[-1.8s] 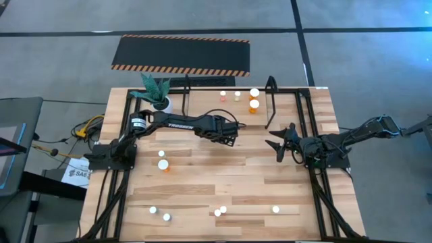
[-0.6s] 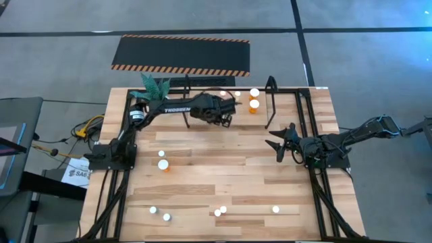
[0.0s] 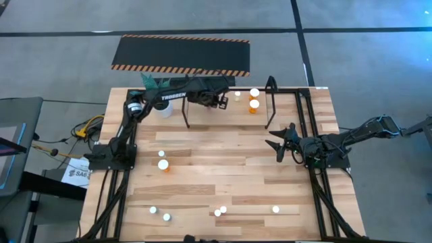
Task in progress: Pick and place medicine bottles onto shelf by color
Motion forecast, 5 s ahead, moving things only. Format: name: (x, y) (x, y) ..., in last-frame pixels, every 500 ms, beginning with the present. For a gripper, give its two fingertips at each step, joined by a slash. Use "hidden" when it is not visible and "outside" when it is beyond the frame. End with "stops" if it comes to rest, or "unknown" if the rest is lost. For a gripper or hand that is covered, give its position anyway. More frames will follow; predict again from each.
small purple bottle with white cap: (209, 105) (210, 99) (210, 97) (210, 96) (210, 95) hidden hidden hidden hidden hidden hidden
robot's left gripper: (209, 101)/(212, 102) (210, 94)/(213, 95) (208, 92)/(211, 93) (208, 93)/(211, 93) (208, 93)/(211, 93) (208, 93)/(212, 93) (209, 93)/(212, 93) (208, 93)/(212, 93) (207, 93)/(213, 94) (206, 92)/(215, 93) (212, 98)/(222, 100)

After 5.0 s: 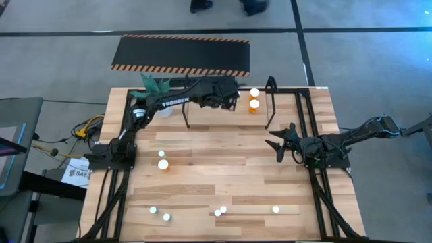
robot's left gripper: (212, 100)/(222, 102) (204, 134)/(215, 136) (184, 156)/(191, 155) (160, 171)/(166, 168) (163, 165)/(169, 162) (155, 150)/(161, 147) (159, 152)/(165, 149) (159, 153)/(167, 150) (161, 155)/(167, 152) (164, 153)/(168, 151) (176, 142)/(179, 141)

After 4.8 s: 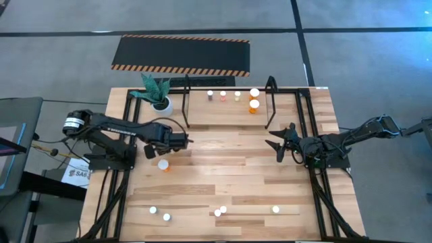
robot's left gripper: (170, 148)/(174, 147) (185, 138)/(189, 137) (202, 129)/(206, 129) (212, 119)/(215, 119) (220, 112)/(223, 114) (222, 113)/(225, 115) stops

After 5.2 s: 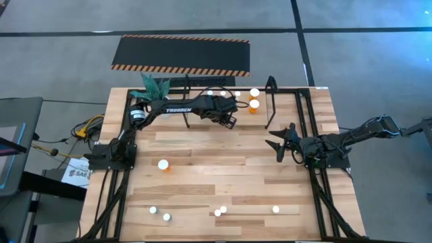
robot's left gripper: (219, 116)/(222, 118) (207, 112)/(213, 115) (185, 114)/(188, 116) (174, 121)/(177, 123) (182, 141)/(184, 142) stops
robot's right gripper: (265, 141)/(269, 132) (265, 141)/(269, 132) (265, 141)/(269, 132) (265, 141)/(269, 132) (265, 141)/(269, 132) (265, 142)/(269, 133) (265, 142)/(269, 133) (273, 119)/(274, 115) (267, 113)/(268, 111) (245, 118)/(248, 115) (232, 122)/(237, 120)

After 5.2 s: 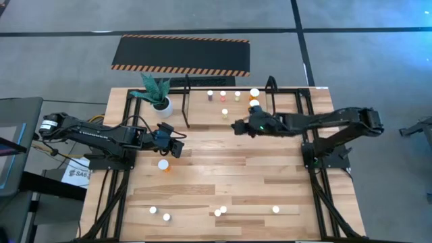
small yellow bottle with white cap: (225, 113) (225, 113) hidden hidden (225, 113) (225, 113) hidden hidden hidden (237, 109) (237, 107)
robot's right gripper: (231, 124)/(238, 124) (224, 117)/(233, 118) (219, 117)/(229, 116) (219, 116)/(231, 115) (219, 116)/(232, 112) (217, 114)/(229, 111) (218, 114)/(228, 111) (220, 114)/(227, 112) (225, 114)/(230, 112) (233, 109)/(239, 109) (236, 106)/(242, 106)

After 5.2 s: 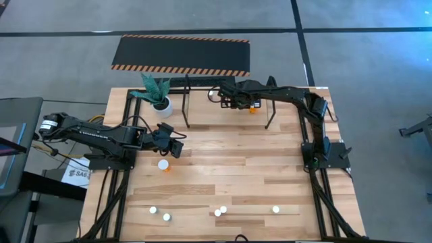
robot's right gripper: (236, 105)/(242, 106) (235, 104)/(241, 104) (234, 105)/(240, 105) (235, 106)/(240, 106) (236, 106)/(242, 106) (234, 105)/(240, 105) (233, 106)/(242, 106) (234, 109)/(243, 108) (239, 120)/(247, 120) (252, 148)/(259, 146) (271, 184)/(279, 181)

